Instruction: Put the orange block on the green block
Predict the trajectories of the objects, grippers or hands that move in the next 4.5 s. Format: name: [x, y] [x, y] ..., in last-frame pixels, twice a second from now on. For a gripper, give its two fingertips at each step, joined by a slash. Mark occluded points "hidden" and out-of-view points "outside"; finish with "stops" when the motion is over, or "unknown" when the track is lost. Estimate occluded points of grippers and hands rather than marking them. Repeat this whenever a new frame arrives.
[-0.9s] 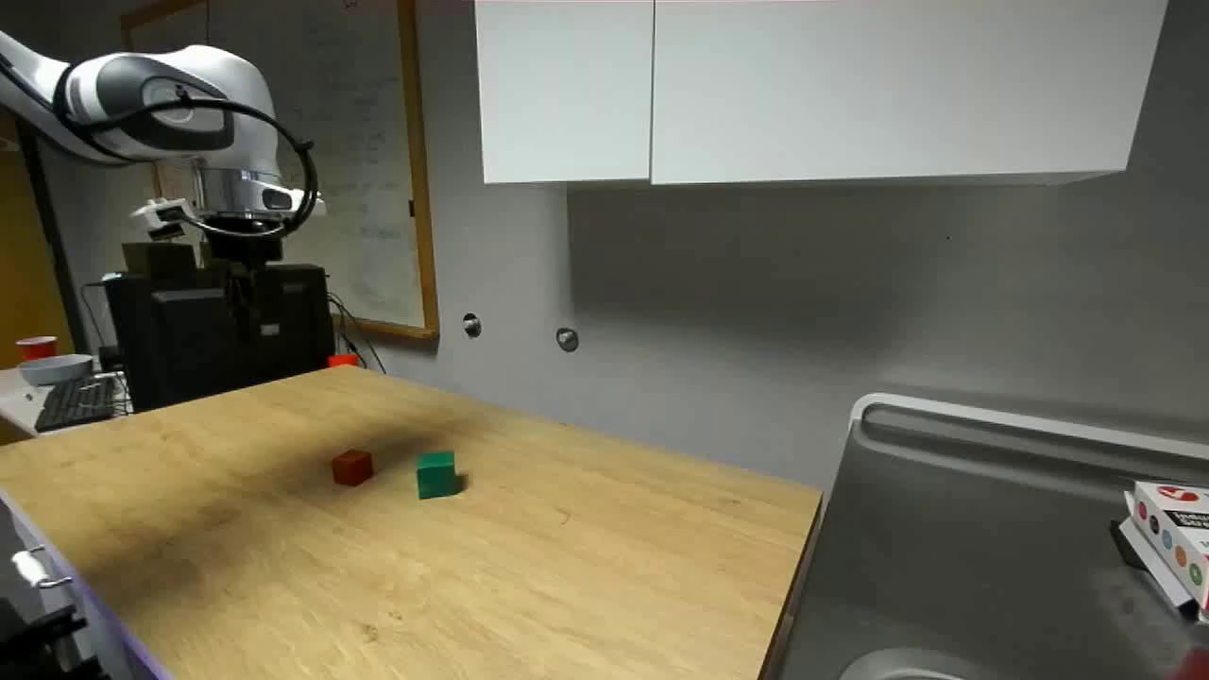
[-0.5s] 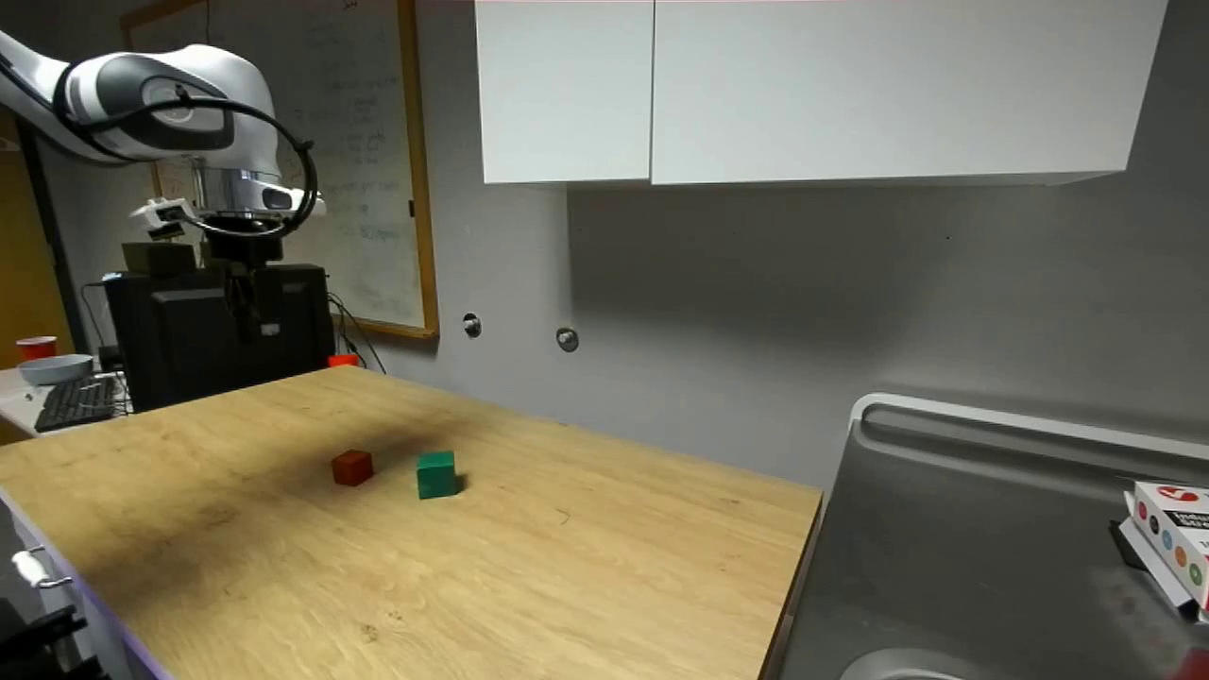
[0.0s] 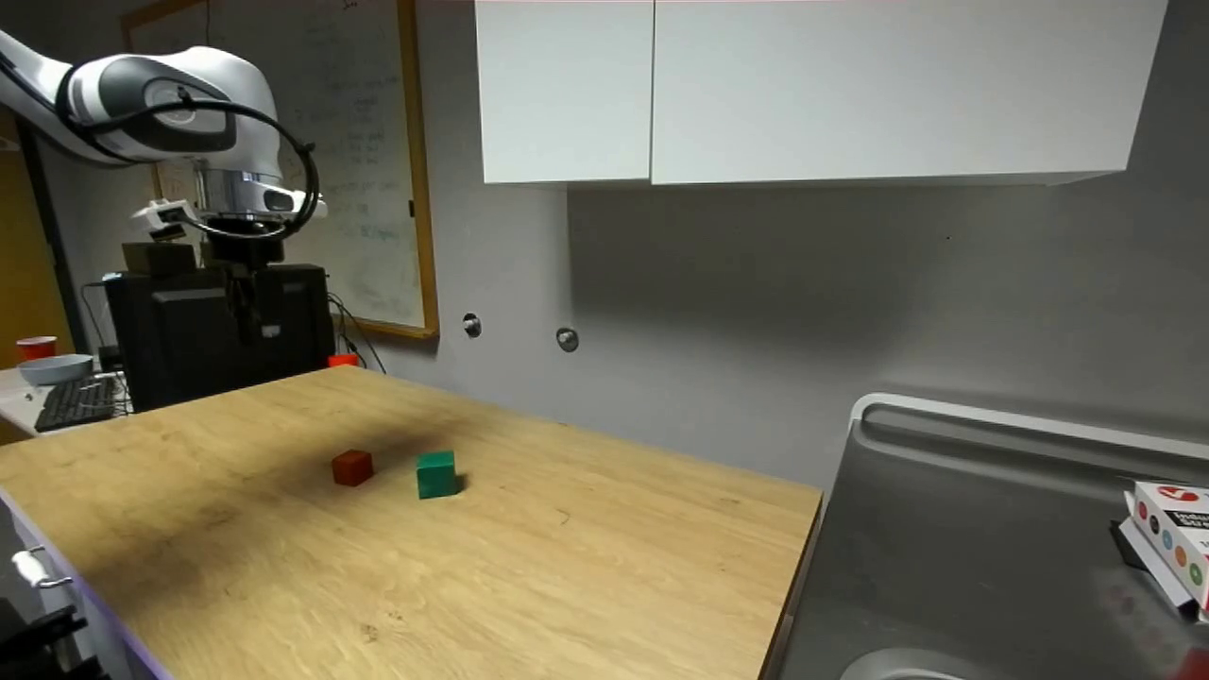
orange block: [351, 467] [351, 467] [351, 467] [351, 467] [364, 456] [377, 446] [393, 435] [421, 427] [435, 440] [435, 450]
gripper: [270, 355]/[249, 347] [304, 378]/[283, 366] [338, 427]/[316, 409] [354, 458]/[328, 435] [356, 483]/[332, 462] [360, 477]/[347, 466] [397, 451]/[385, 440] [424, 443]/[412, 432] [437, 457]/[427, 444] [433, 467]/[423, 453]

